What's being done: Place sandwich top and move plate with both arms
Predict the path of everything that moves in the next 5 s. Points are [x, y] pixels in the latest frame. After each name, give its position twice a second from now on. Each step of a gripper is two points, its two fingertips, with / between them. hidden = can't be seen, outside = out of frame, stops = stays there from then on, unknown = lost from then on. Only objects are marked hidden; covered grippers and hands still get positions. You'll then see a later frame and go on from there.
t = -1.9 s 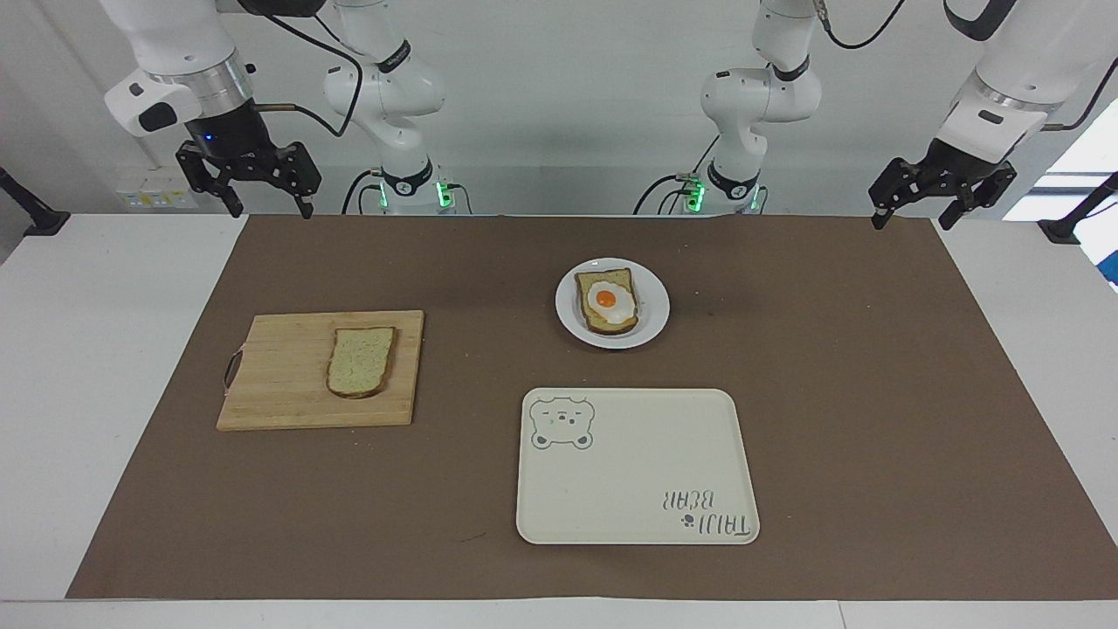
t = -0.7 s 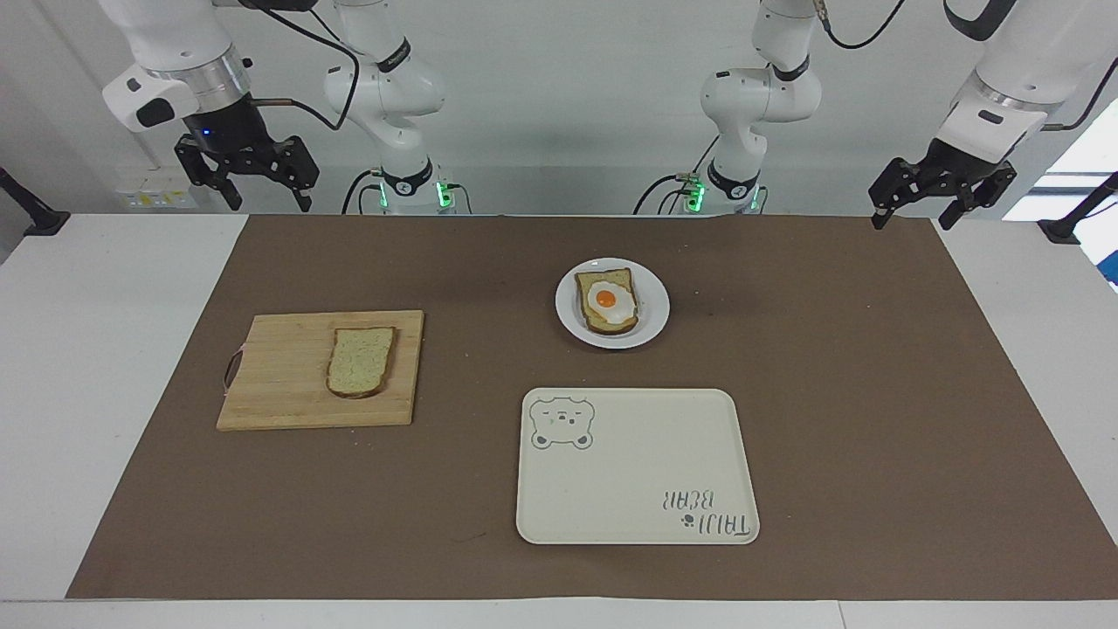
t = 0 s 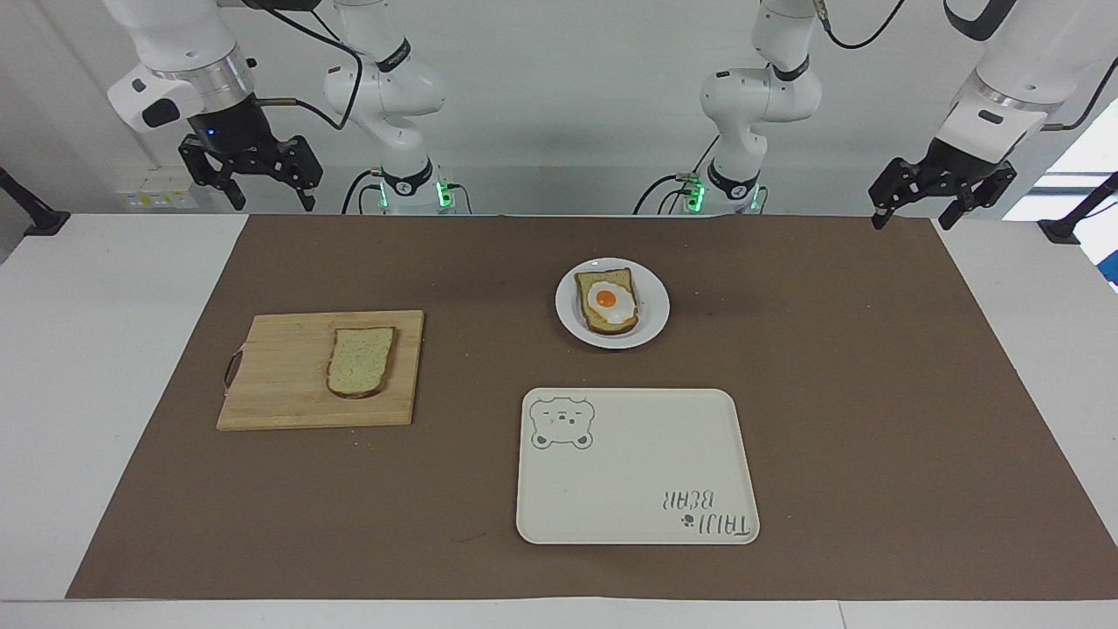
robot's right gripper: [243, 205]/[308, 206] [242, 204]/[307, 206] [241, 205]/[306, 207] [241, 209]/[306, 210] [242, 224]/[307, 226] [254, 258]/[318, 256] [276, 328]/[337, 322] [302, 368]/[358, 362] [310, 380]/[361, 371] stops

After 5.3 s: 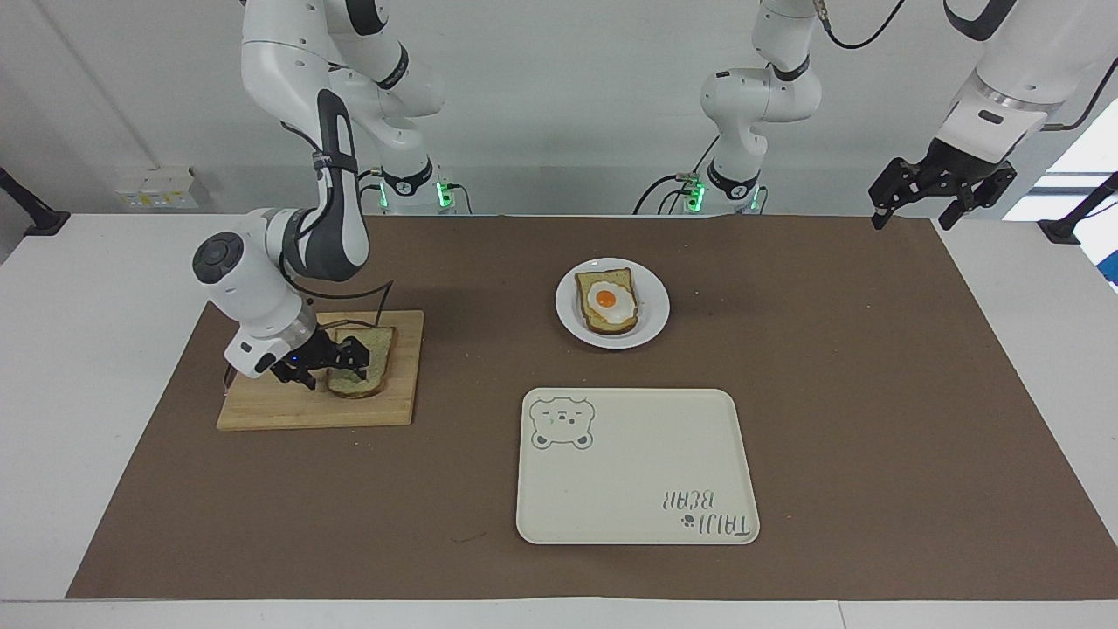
plain bread slice: [360, 362] [360, 362] [360, 362] [362, 362] [362, 362] [365, 357] [387, 344] [445, 328] [506, 310] [549, 288] [588, 272]
robot's right gripper: [314, 385]/[361, 376] [315, 385]/[352, 378] [325, 385]/[348, 380] [332, 384]/[342, 382] [334, 384]/[338, 383] [336, 376]/[340, 375] [357, 357]/[361, 356] [416, 346]/[419, 346] [479, 325]/[482, 324] [527, 300]/[530, 299] [563, 286]/[566, 285]

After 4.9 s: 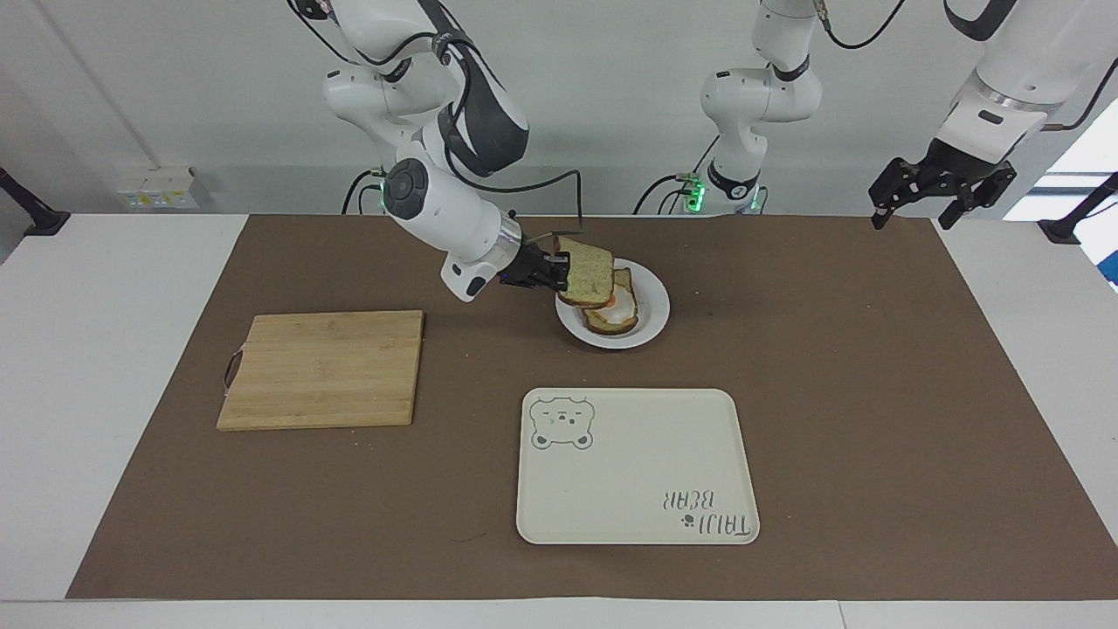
plain bread slice: [585, 273] [598, 277] [607, 285] [611, 294] [613, 303] stops
robot's left gripper: [880, 223]/[943, 223] [879, 223]/[942, 223] [872, 222]/[933, 224] [869, 220]/[931, 224] [859, 219]/[920, 224] [815, 238]/[865, 250] [787, 251]/[829, 266] [749, 275]/[784, 290] [716, 277]/[741, 297] [673, 281]/[696, 300] [659, 283]/[682, 300]
robot's right gripper: [560, 287]/[563, 286] [579, 282]/[583, 281] [585, 292]/[589, 291] [593, 305]/[596, 304] [592, 325]/[595, 324] [582, 326]/[613, 316] [564, 334]/[607, 319] [509, 347]/[557, 331] [451, 341]/[504, 328] [410, 317]/[467, 307] [370, 286]/[432, 278]

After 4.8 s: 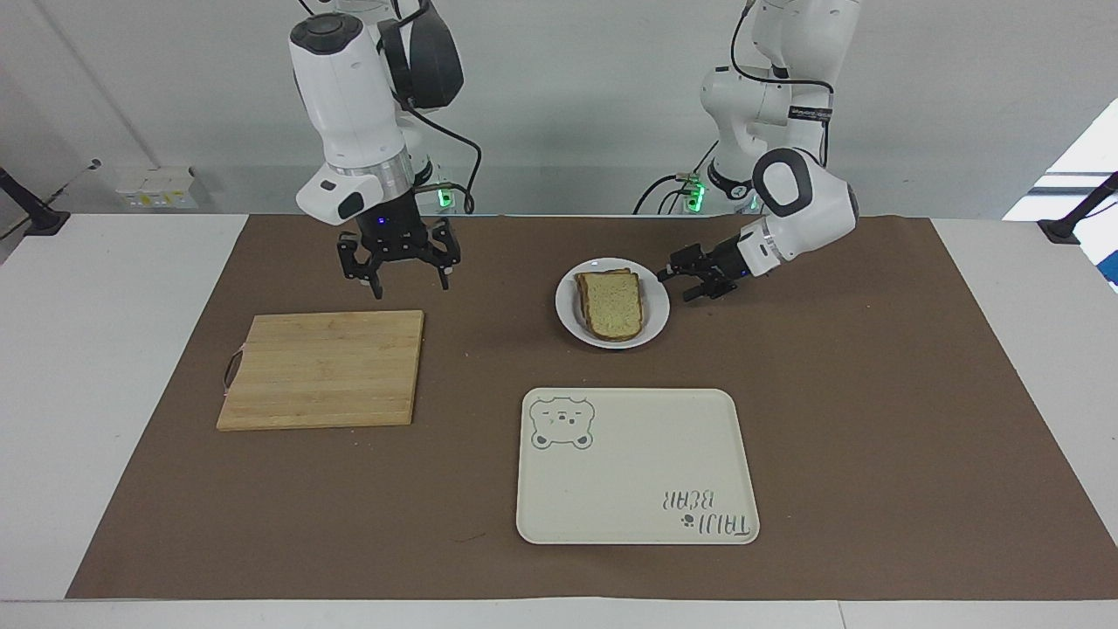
plain bread slice: [613, 306] [613, 306] [608, 306] [607, 308] [620, 313] [634, 327] [637, 348] [641, 380] [640, 407] [636, 429] [641, 445]
white round plate: [611, 302] [611, 302] [606, 304] [606, 305] [619, 310] [632, 323] [636, 344] [639, 376] [638, 402] [635, 422] [639, 438]
bread slice with fried egg: [608, 301] [608, 301] [603, 302] [602, 303] [613, 307] [626, 319] [629, 340] [632, 371] [631, 398] [628, 418] [632, 437]
robot's left gripper: [660, 281]/[684, 299] [648, 293]/[662, 303] [648, 297]/[655, 302] [650, 299]/[651, 299] [666, 301]/[667, 302] [685, 313]/[685, 314] [690, 332]/[690, 334] [695, 371]/[696, 371] [697, 400]/[698, 400] [689, 413]/[690, 414] [694, 430]/[694, 431]
robot's right gripper: [383, 296]/[444, 287] [349, 268]/[413, 262] [292, 227]/[358, 226] [236, 195]/[300, 199] [208, 184]/[270, 189] [251, 204]/[311, 207] [244, 204]/[306, 207] stops

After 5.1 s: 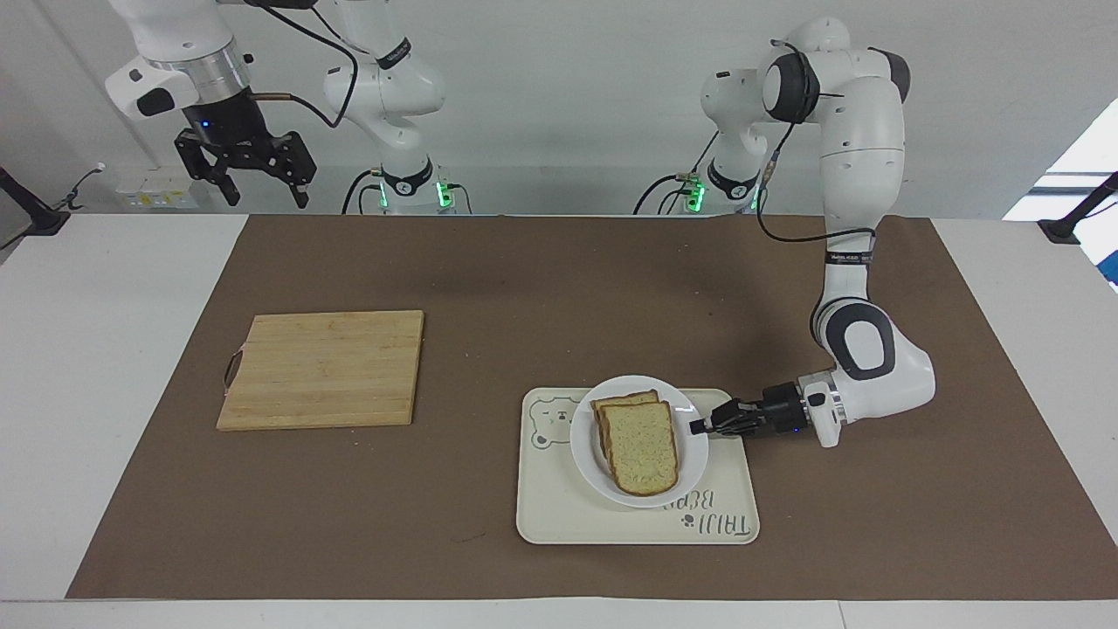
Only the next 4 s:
robot's left gripper: [693, 430]/[694, 431] [693, 433]/[695, 434] [708, 424]/[722, 437] [749, 398]/[779, 405] [820, 374]/[866, 374] [877, 321]/[934, 317] [877, 253]/[936, 251] [868, 239]/[927, 237] [870, 239]/[929, 237]

